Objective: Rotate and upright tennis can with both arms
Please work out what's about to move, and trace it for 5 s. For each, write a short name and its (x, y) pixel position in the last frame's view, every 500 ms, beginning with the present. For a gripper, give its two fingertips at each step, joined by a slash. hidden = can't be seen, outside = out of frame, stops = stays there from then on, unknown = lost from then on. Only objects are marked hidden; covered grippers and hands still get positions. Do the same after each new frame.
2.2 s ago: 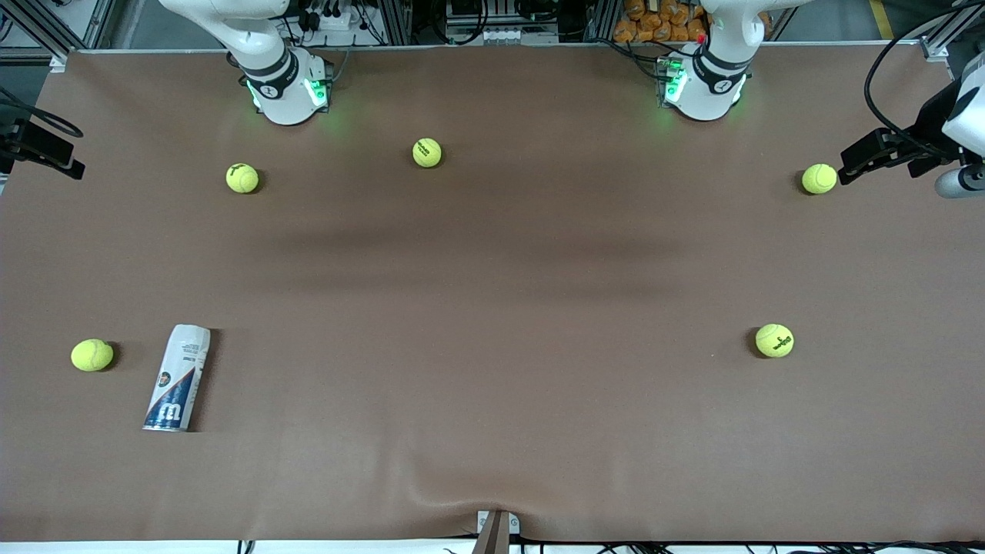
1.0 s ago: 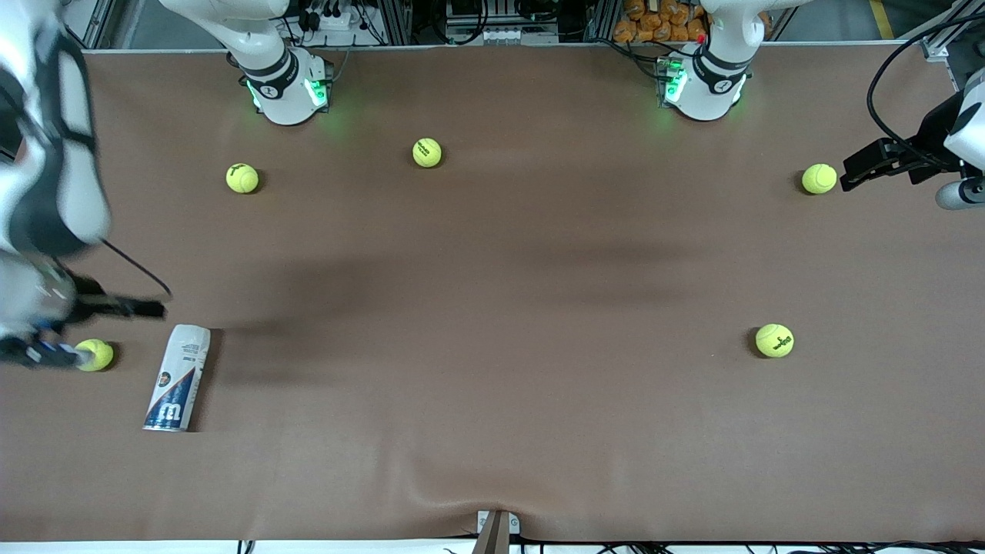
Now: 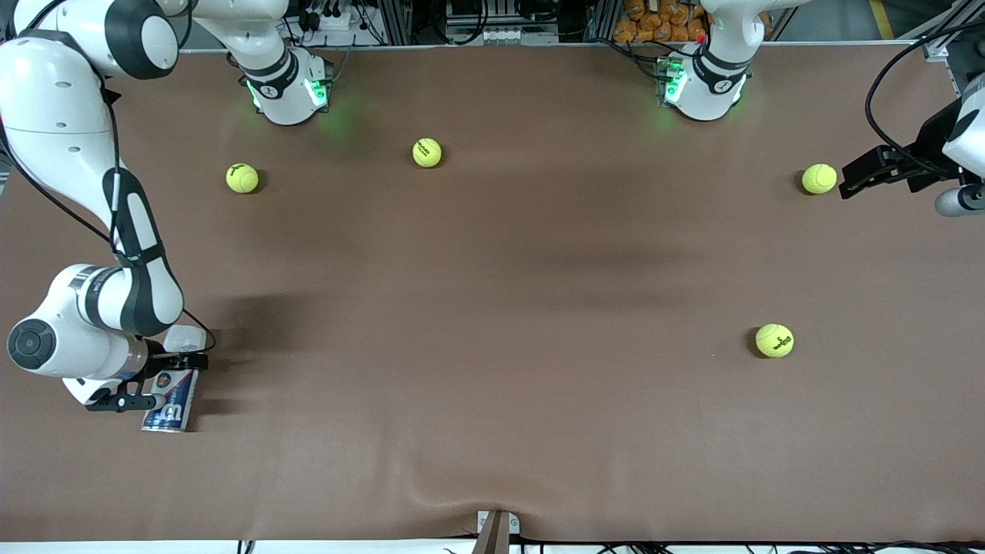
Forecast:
white and blue tennis ball can: (177, 379) (180, 380) (283, 368) (390, 356) (481, 313) (515, 284) stops
robot's left gripper: (844, 194)/(907, 187) (844, 194)/(907, 187) (840, 194)/(903, 188) (839, 194)/(902, 188) (820, 202)/(879, 198) (773, 233)/(821, 231) (707, 278)/(744, 275) (634, 296)/(660, 287) (584, 295)/(604, 281) (572, 292)/(583, 281) (565, 297)/(572, 284)
robot's right gripper: (163, 365)/(204, 364) (173, 369)/(201, 366) (219, 390)/(243, 377) (348, 377)/(366, 348) (470, 326)/(472, 296) (506, 306)/(500, 269) (507, 307)/(501, 271) (507, 305)/(506, 266) (367, 355)/(399, 315) (174, 337)/(229, 315) (19, 223)/(89, 216)

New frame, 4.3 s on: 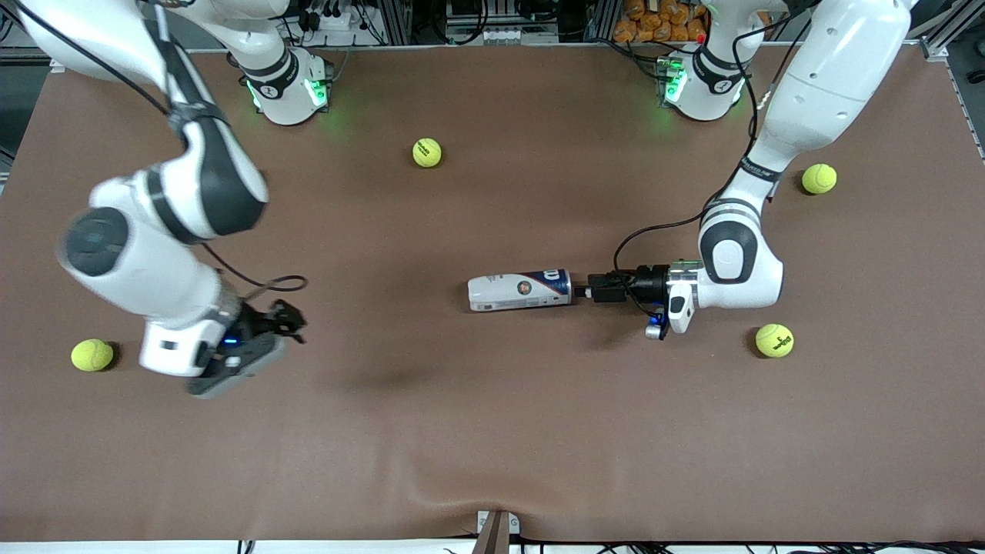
white and blue tennis ball can: (520, 289) (520, 289) (520, 289) (519, 292) (515, 302) (513, 307) (526, 320) (534, 331) (533, 319) (511, 289) (500, 262)
robot's left gripper: (575, 292)/(588, 280) (568, 294)/(578, 283) (559, 300)/(565, 287) (554, 303)/(556, 297) (555, 312)/(555, 311) (554, 323)/(554, 321) (557, 331)/(557, 329) (565, 335)/(566, 332) (554, 320)/(555, 318) (508, 276)/(510, 275) (487, 243)/(489, 242)
robot's right gripper: (255, 370)/(303, 340) (67, 279)/(133, 267) (9, 191)/(73, 186) (25, 175)/(86, 176) (20, 163)/(80, 170) (14, 154)/(74, 164) outside/(61, 176) stops

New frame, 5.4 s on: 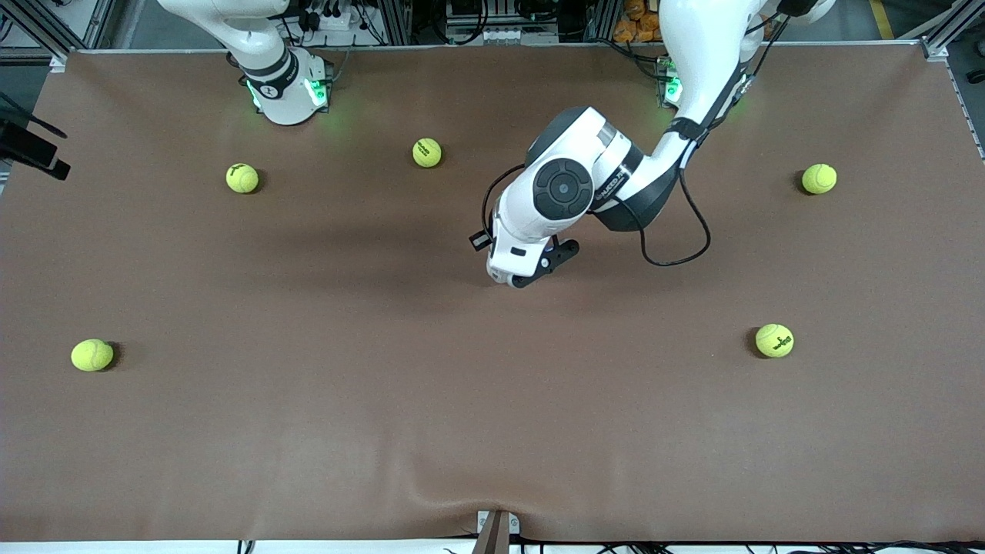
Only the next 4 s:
robot's left gripper: (492, 233)/(494, 231) (487, 234)/(490, 232) (475, 243)/(501, 227) (504, 241)/(545, 214) (613, 243)/(659, 211) (783, 224)/(841, 201) (800, 198)/(861, 186) (830, 178)/(894, 170) (834, 167)/(899, 158)

